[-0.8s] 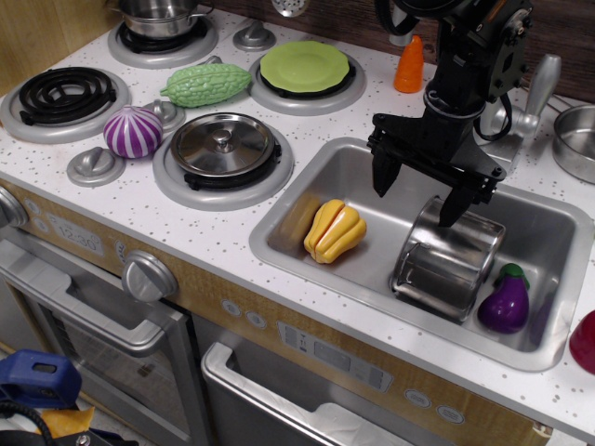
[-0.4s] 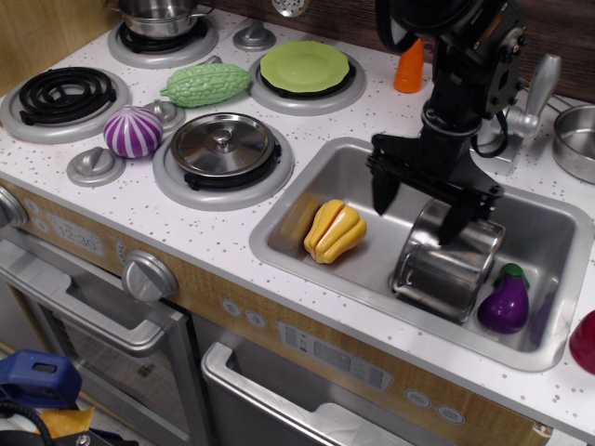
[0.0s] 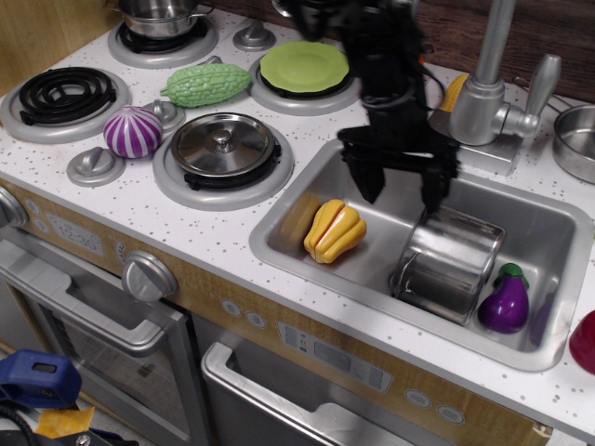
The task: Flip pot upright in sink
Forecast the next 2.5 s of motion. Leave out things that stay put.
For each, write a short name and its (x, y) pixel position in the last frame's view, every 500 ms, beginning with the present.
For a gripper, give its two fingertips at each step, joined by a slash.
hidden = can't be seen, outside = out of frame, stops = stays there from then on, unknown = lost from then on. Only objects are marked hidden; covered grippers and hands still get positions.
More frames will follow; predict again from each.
stainless steel pot: (448, 264) (450, 261) (457, 266) (469, 270) (447, 272) (421, 258)
black robot gripper: (371, 203)/(431, 214) (392, 219)/(453, 215) (429, 239)/(505, 236) (446, 240)/(517, 243) (483, 267)/(513, 274) (465, 251)/(482, 257)

